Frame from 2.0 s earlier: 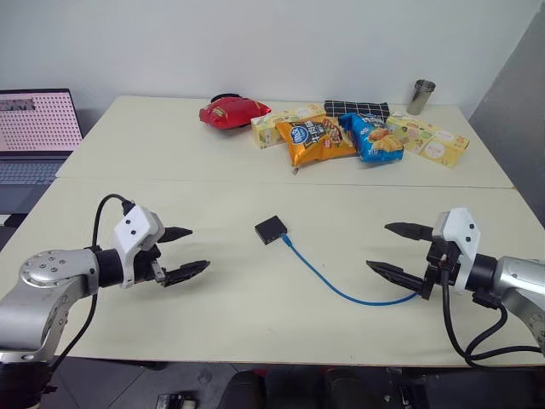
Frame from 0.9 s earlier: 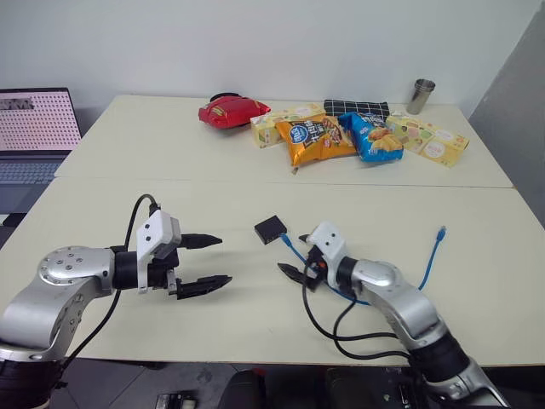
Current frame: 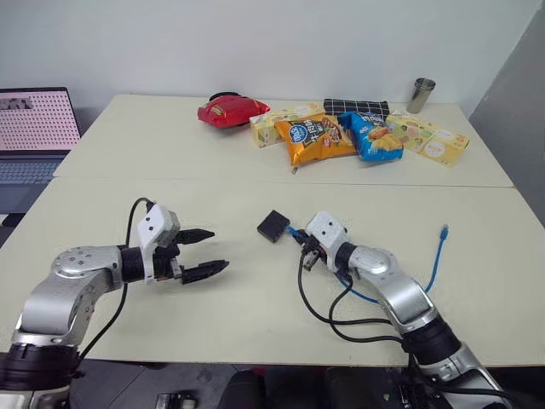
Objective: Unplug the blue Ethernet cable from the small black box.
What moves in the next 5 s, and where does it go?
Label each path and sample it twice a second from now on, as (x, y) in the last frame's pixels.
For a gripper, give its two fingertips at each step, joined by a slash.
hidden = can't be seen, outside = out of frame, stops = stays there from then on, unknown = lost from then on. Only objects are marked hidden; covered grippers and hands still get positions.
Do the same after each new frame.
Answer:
small black box: (273, 226) (254, 245) (256, 244) (261, 241) (272, 251) (271, 253) (270, 255) (268, 256) (271, 261) stops
blue Ethernet cable: (371, 271) (370, 263) (372, 262) (376, 262) (387, 268) (387, 268) stops
left gripper: (215, 234)/(229, 262) (252, 224)/(261, 245) (259, 233)/(261, 242) (262, 233)/(265, 241) (272, 244)/(273, 252) (271, 247)/(272, 255) (270, 248)/(272, 256) (268, 250)/(270, 258) (271, 254)/(271, 264) stops
right gripper: (295, 231)/(292, 234) (282, 231)/(281, 238) (284, 228)/(284, 236) (288, 232)/(289, 252) (295, 230)/(290, 256) (291, 236)/(285, 257) (294, 239)/(288, 259) (293, 250)/(290, 256) (295, 248)/(293, 264) stops

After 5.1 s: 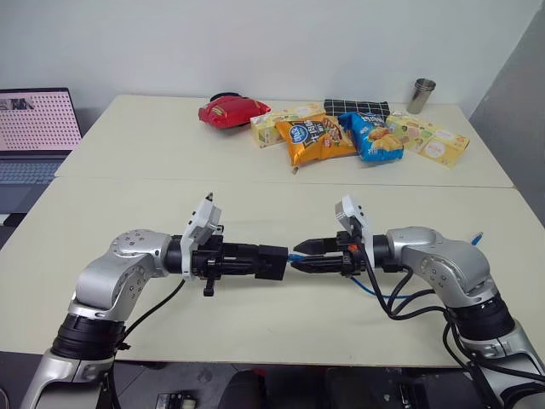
small black box: (272, 262) (272, 262) (272, 265) (272, 264) (272, 269) (273, 269) (270, 270) (270, 270) (271, 271) (270, 275) (258, 256)
blue Ethernet cable: (387, 273) (388, 273) (388, 273) (388, 273) (389, 276) (390, 276) (388, 276) (388, 276) (388, 276) (388, 278) (407, 273)
left gripper: (272, 255)/(272, 265) (272, 255)/(272, 265) (272, 257)/(272, 268) (272, 257)/(272, 268) (272, 262)/(272, 273) (273, 262)/(273, 273) (271, 263)/(271, 274) (271, 263)/(271, 274) (271, 264)/(271, 274) (270, 268)/(270, 279) (257, 251)/(258, 260)
right gripper: (293, 249)/(290, 264) (292, 251)/(290, 266) (291, 253)/(290, 264) (291, 256)/(290, 262) (293, 262)/(291, 268) (294, 262)/(292, 268) (304, 251)/(301, 272) (296, 253)/(293, 272) (290, 257)/(286, 272) (290, 267)/(288, 275) (317, 239)/(310, 250)

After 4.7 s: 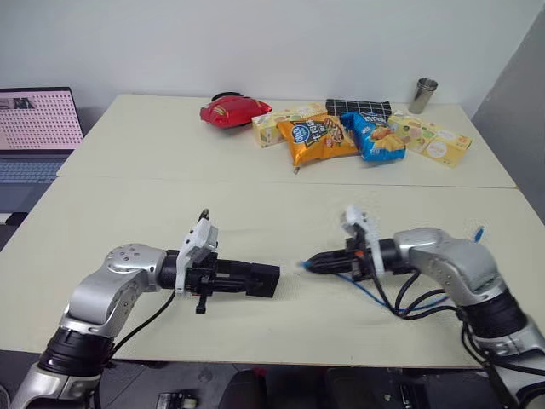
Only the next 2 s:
small black box: (263, 280) (254, 240) (237, 195) (224, 198) (227, 198)
blue Ethernet cable: (400, 279) (412, 268) (419, 257) stops
left gripper: (263, 273)/(262, 285) (253, 236)/(256, 244) (234, 193)/(242, 199) (215, 197)/(232, 207) (180, 212)/(202, 225)
right gripper: (307, 262)/(305, 268) (324, 224)/(314, 238) (317, 200)/(302, 228) (308, 209)/(295, 236) (340, 211)/(323, 233)

